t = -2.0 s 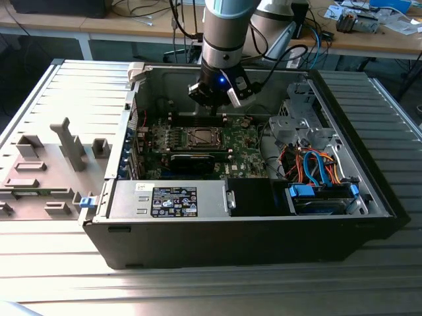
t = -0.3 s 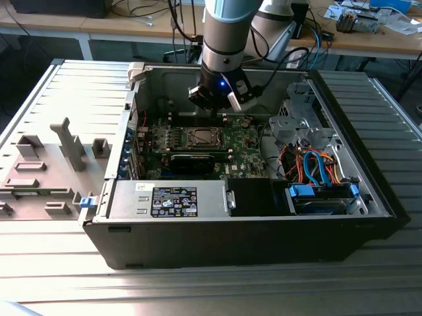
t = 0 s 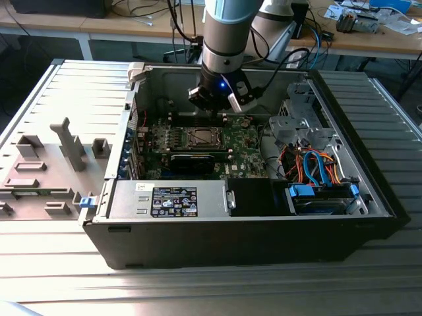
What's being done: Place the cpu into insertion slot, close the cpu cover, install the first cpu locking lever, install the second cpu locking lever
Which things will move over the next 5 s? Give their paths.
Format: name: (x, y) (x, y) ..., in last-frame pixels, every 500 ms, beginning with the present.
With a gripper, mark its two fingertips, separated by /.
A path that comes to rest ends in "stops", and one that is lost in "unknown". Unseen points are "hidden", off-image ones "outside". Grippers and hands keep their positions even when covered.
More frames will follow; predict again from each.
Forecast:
metal cpu locking lever: (218, 139) (218, 139) (218, 139) (218, 139) (216, 139) (214, 140) (213, 140) (211, 140) (208, 142) (206, 143) (205, 144)
gripper: (213, 121)/(213, 121) (213, 121)/(213, 121) (213, 122)/(213, 122) (214, 126)/(213, 126) (214, 131)/(214, 131) (215, 137)/(215, 137) (212, 141)/(212, 141) (206, 143)/(206, 143) (202, 144)/(202, 144) (200, 147)/(200, 147) (195, 150)/(194, 150)

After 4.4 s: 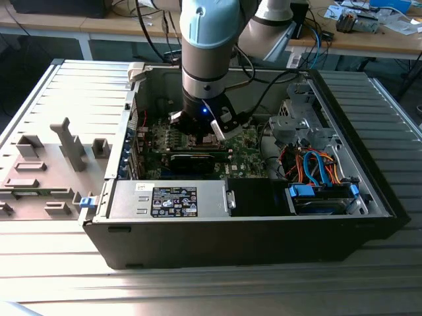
gripper: (200, 146)/(200, 146) (196, 149)/(196, 149) (192, 152)/(192, 152) (188, 151)/(188, 151) stops

